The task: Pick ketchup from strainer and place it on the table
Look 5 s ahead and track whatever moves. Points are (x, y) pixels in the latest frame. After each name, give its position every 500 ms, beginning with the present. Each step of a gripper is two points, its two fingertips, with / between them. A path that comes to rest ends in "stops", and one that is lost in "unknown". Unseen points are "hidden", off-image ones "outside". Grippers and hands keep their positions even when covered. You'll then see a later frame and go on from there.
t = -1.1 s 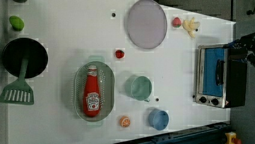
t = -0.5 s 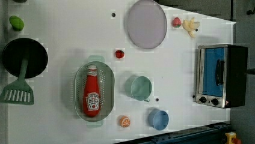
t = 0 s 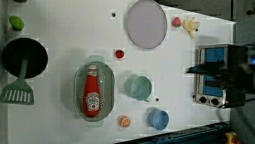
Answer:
red ketchup bottle: (92, 93) (92, 93) (92, 93) (92, 93) (92, 93) (94, 93) (100, 95) (107, 97) (129, 89) (160, 75) (190, 61)
black robot gripper: (186, 72)/(206, 83) (137, 92)/(154, 98) (102, 102)/(117, 105) (93, 97)/(107, 99) (89, 95)/(103, 97) (86, 96)/(100, 97) (92, 97)/(107, 98) (98, 98)/(115, 99) (121, 89)/(136, 91) (152, 75)/(166, 76) (184, 60)/(196, 62)

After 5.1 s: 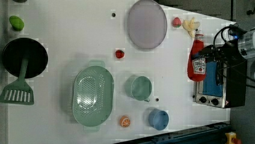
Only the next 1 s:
red ketchup bottle: (197, 58) (179, 70) (163, 77)
black robot gripper: (192, 57)/(204, 58) (174, 69)/(186, 71) (163, 75)/(175, 79)

